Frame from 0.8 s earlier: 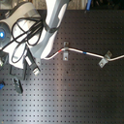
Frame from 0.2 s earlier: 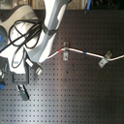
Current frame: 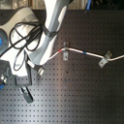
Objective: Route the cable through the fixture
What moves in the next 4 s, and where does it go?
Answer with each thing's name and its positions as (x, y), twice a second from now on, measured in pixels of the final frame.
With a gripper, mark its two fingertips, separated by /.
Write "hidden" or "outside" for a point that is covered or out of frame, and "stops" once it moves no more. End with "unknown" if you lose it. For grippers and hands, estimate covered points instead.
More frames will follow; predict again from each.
robot's right gripper: (28, 55)/(28, 53) (31, 58)/(30, 57) (34, 60)/(34, 59) (34, 58)/(33, 58) (31, 60)/(30, 60) (33, 61)/(32, 60) (33, 62)/(32, 61) (34, 62)/(33, 62) (34, 62)/(33, 61)

